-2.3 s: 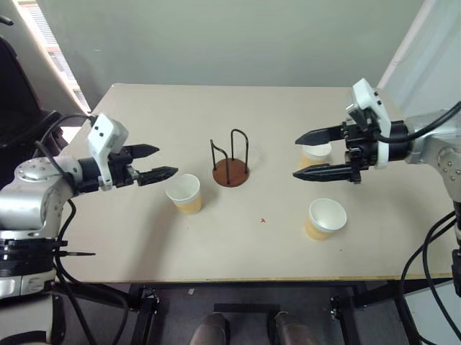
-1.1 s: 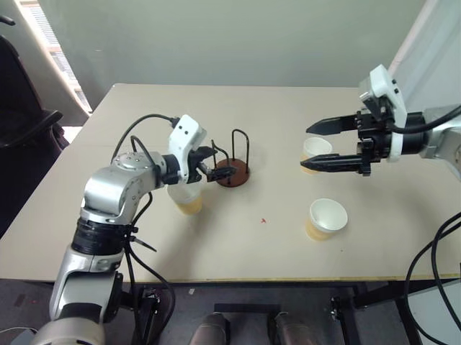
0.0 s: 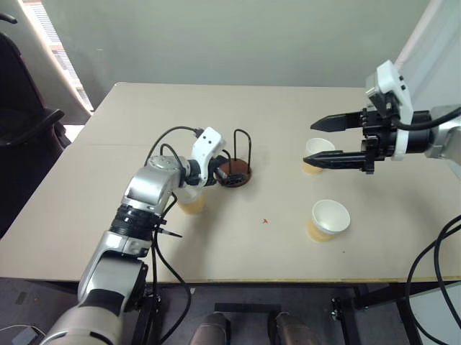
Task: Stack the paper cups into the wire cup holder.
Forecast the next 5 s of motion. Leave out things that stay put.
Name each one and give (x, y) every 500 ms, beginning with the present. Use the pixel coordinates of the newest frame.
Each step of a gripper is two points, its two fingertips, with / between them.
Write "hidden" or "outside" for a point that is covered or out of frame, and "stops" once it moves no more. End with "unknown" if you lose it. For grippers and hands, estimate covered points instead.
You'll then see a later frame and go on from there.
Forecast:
wire cup holder with wooden base: (231, 164) (239, 167) (248, 172) (258, 194) (261, 210) stops
yellow and white paper cup: (316, 156) (316, 156) (316, 156) (316, 156) (316, 156) (316, 156) (316, 156) (316, 156) (316, 156) (316, 156) (309, 143)
left gripper: (229, 159)/(246, 177) (241, 163)/(253, 176) (255, 168)/(259, 174) (267, 192)/(268, 195) (270, 209)/(268, 222) (262, 202)/(257, 228) (250, 190)/(245, 221) (230, 160)/(232, 193) (220, 151)/(226, 183) (214, 146)/(222, 177) (214, 146)/(222, 177)
right gripper: (310, 127)/(303, 160) (315, 134)/(309, 167) (322, 142)/(316, 176) (331, 142)/(324, 178) (334, 141)/(326, 177) (328, 148)/(322, 184) (319, 152)/(317, 189) (313, 129)/(305, 160) (315, 141)/(309, 169) (314, 152)/(311, 170) (308, 147)/(304, 153)

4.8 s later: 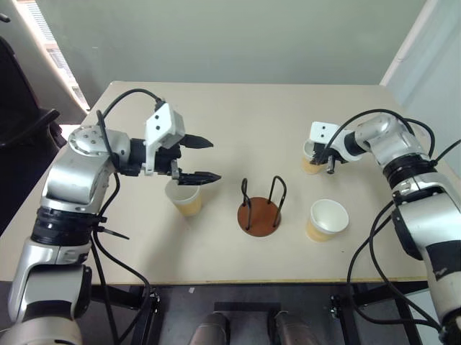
yellow and white paper cup: (316, 155) (298, 125) (269, 154) (263, 172) (259, 199) stops
yellow and white paper cup: (184, 194) (184, 194) (184, 194) (184, 194) (184, 194) (184, 194) (184, 194) (185, 194) (188, 183) (204, 146) (244, 136)
left gripper: (214, 145)/(222, 177) (214, 147)/(222, 178) (219, 146)/(225, 177) (218, 146)/(226, 177) (217, 139)/(224, 172) (207, 156)/(212, 189) (197, 173)/(199, 206) (189, 189)/(190, 217) (191, 190)/(193, 195) (204, 151)/(208, 158) (240, 138)/(245, 150)
right gripper: (312, 159)/(310, 163) (301, 129)/(296, 139) (274, 162)/(272, 173) (266, 172)/(267, 184) (259, 153)/(266, 180) (261, 149)/(266, 177) (262, 145)/(267, 174) (263, 142)/(268, 171) (266, 145)/(271, 173) (274, 148)/(279, 175) (292, 130)/(290, 158)

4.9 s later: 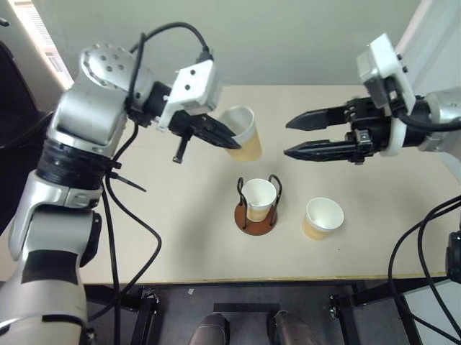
yellow and white paper cup: (241, 133) (258, 148) (259, 162) (263, 173) (264, 184) (262, 191) (261, 196) stops
yellow and white paper cup: (326, 219) (326, 219) (326, 219) (326, 219) (326, 219) (326, 219) (326, 219) (326, 219) (327, 166) (271, 154) (265, 170)
left gripper: (236, 136)/(241, 147) (254, 147)/(258, 160) (254, 162)/(256, 175) (261, 173)/(260, 184) (257, 170)/(252, 186) (239, 147)/(234, 176) (223, 140)/(219, 178) (221, 144)/(218, 181) (215, 149)/(210, 186) (213, 162)/(209, 197) (213, 164)/(208, 200)
right gripper: (285, 126)/(283, 152) (321, 145)/(317, 185) (321, 139)/(318, 182) (320, 142)/(318, 184) (322, 159)/(320, 200) (323, 193)/(323, 232) (322, 217)/(325, 248) (325, 226)/(323, 232) (332, 173)/(328, 180) (277, 162)/(275, 171) (269, 173)/(270, 184)

